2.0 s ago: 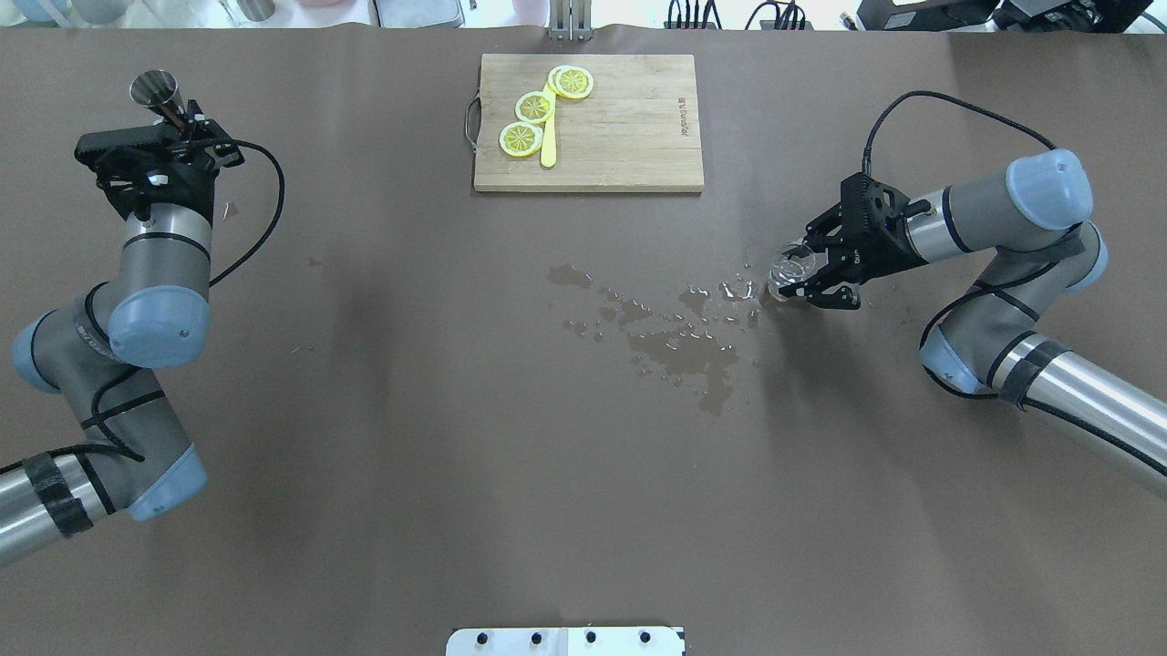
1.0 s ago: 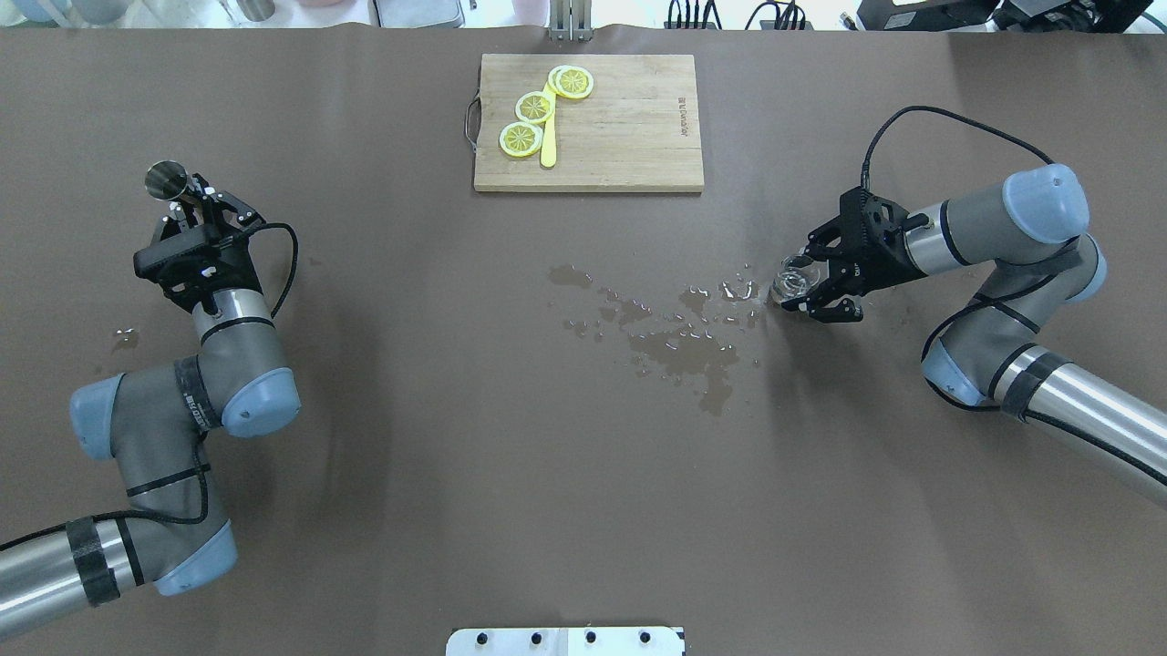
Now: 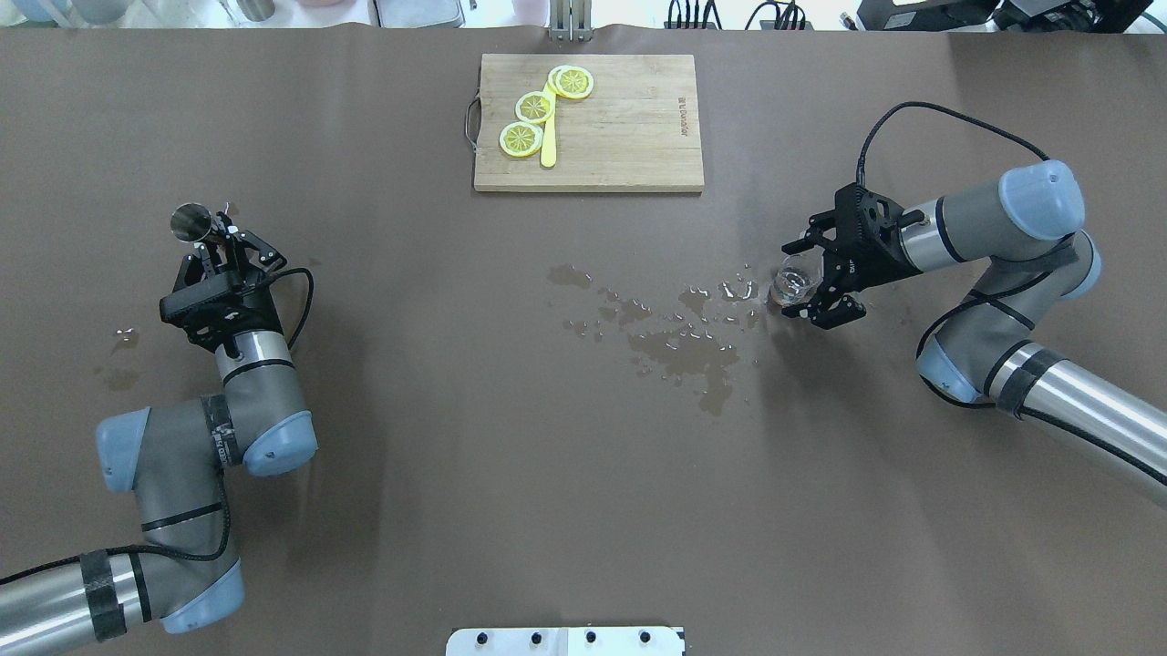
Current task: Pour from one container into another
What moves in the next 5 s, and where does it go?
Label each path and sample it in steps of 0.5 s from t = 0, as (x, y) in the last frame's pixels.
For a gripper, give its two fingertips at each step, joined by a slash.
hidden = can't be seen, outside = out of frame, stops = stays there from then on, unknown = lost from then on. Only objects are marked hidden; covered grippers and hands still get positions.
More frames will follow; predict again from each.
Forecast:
metal jigger: (211, 242) (219, 252) (227, 262) stops
robot's left gripper: (208, 220)/(223, 214) (216, 231)/(231, 225) (225, 244)/(239, 239) (227, 248)/(242, 243) (224, 250)/(244, 243) (219, 254)/(249, 243) (203, 263)/(264, 243) (197, 273)/(265, 252) (180, 285)/(253, 267) (122, 284)/(205, 269) (120, 272)/(217, 268)
robot's right gripper: (785, 312)/(785, 254) (780, 302)/(781, 244) (788, 289)/(788, 232) (811, 241)/(814, 184) (829, 198)/(836, 143) (888, 152)/(908, 106) (960, 152)/(993, 119) (1047, 151)/(1101, 128) (1155, 177)/outside outside outside

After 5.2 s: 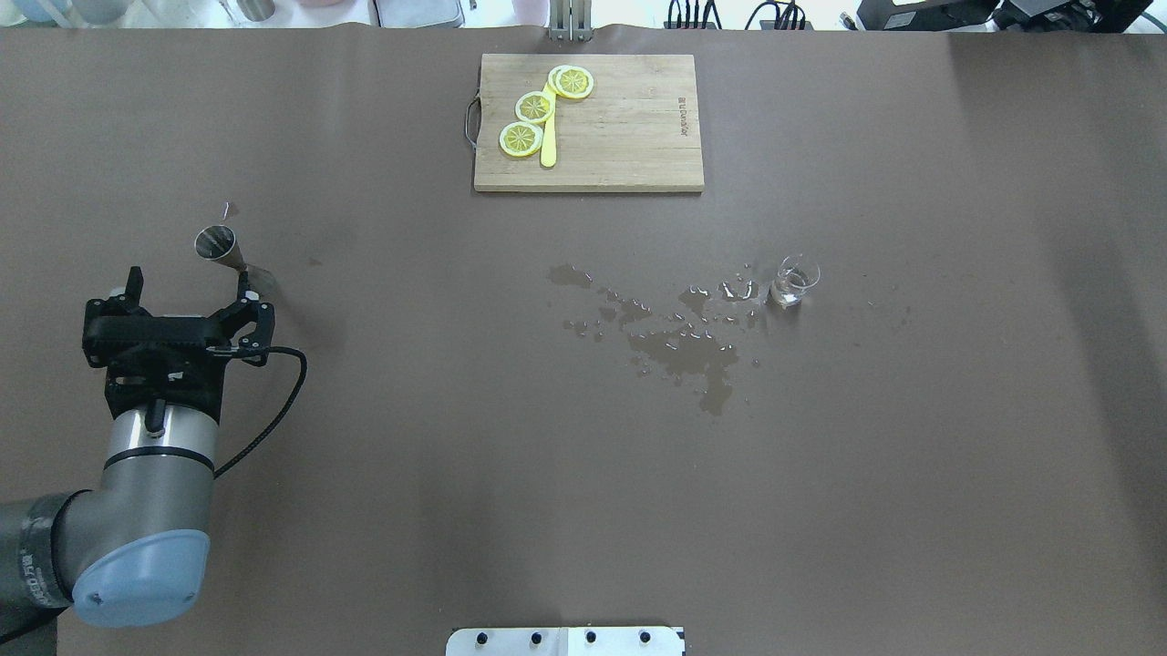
robot's left gripper: (144, 270)/(241, 275) (209, 238)/(296, 272) (241, 169)/(307, 224) (174, 101)/(226, 156) outside/(36, 109) outside outside outside outside outside outside

